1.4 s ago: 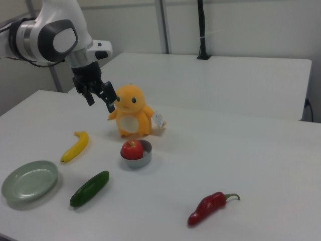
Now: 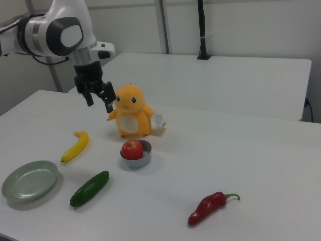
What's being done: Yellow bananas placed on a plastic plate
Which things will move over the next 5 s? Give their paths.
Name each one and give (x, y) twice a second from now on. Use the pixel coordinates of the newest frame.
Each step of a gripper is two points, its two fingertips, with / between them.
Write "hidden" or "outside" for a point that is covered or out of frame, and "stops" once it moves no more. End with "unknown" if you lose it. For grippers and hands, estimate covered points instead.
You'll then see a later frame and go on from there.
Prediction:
yellow banana: (76, 147) (76, 147) (76, 147) (76, 147) (76, 147) (73, 141) (58, 144) (27, 156) (31, 168) (43, 178) (43, 178)
gripper: (115, 111)/(97, 105) (99, 120)/(83, 114) (96, 136)/(80, 132) (89, 140)/(73, 136) (93, 148)/(82, 147) (92, 147)/(87, 146) (72, 136)/(66, 136) (41, 154)/(35, 154) (36, 168)/(25, 169) (45, 161)/(26, 163) (84, 134)/(66, 134)

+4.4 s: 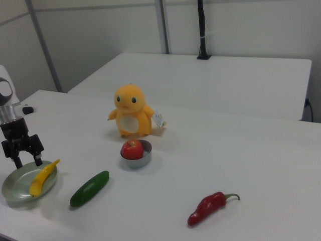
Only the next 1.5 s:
gripper: (42, 163)/(23, 165) (80, 137)/(62, 137) (125, 115)/(107, 112) (135, 107)/(117, 99)

